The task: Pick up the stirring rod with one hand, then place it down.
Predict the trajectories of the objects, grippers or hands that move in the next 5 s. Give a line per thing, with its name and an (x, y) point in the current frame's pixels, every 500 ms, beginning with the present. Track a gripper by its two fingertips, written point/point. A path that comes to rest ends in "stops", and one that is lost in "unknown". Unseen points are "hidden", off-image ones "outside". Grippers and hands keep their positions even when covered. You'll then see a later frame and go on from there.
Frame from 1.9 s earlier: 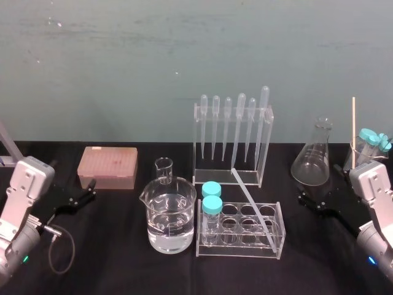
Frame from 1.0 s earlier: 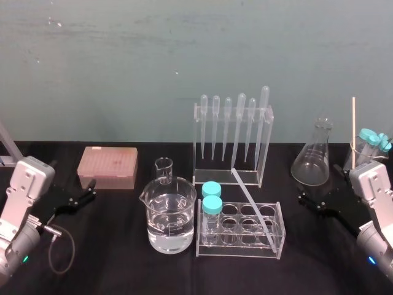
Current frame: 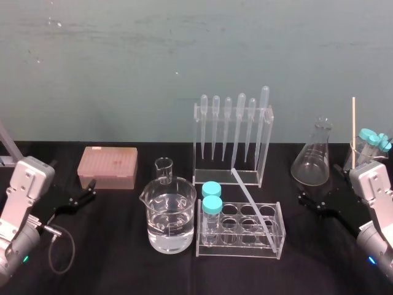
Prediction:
translucent white stirring rod: (255, 210) (255, 210) (255, 210) (255, 210) (255, 210) (255, 210) (255, 209) (256, 208) (267, 166) (275, 147) (280, 150)
robot's right gripper: (298, 184)/(332, 167) (306, 170)/(342, 153) (250, 164)/(282, 132) (231, 180)/(256, 155) (226, 194)/(249, 172) (226, 193)/(248, 172) (231, 188)/(243, 177) (239, 184)/(241, 182) (251, 140)/(254, 138) (282, 123)/(285, 121) (282, 126)/(285, 124)

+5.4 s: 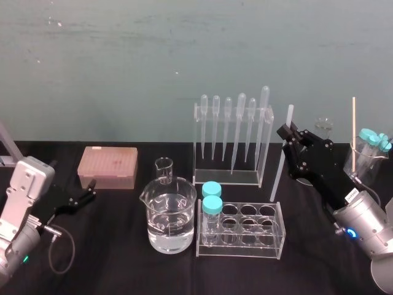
translucent white stirring rod: (283, 153) (283, 153) (283, 153) (283, 153) (283, 153) (282, 153) (281, 154) (277, 164) (273, 175) (269, 185) (266, 195)
robot's right gripper: (282, 125)/(284, 123) (282, 125)/(284, 123) (282, 125)/(284, 123) (282, 125)/(284, 123) (282, 125)/(284, 123) (282, 125)/(284, 123) (280, 126)/(283, 124) (272, 142)/(275, 140) (270, 150)/(272, 148) (262, 158)/(264, 156) (256, 173)/(258, 171)

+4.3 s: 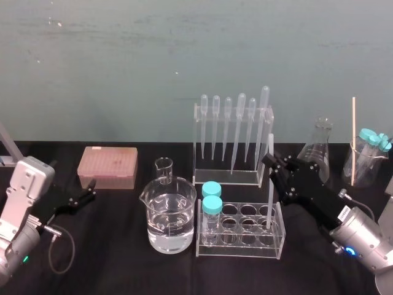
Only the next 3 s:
translucent white stirring rod: (271, 181) (267, 191) (264, 200) (261, 205) (258, 208) stops
robot's right gripper: (265, 154)/(268, 152) (258, 167)/(260, 165) (253, 176)/(255, 174) (253, 175)/(256, 173) (246, 178)/(259, 166) (242, 184)/(264, 162) (289, 141)/(318, 130)

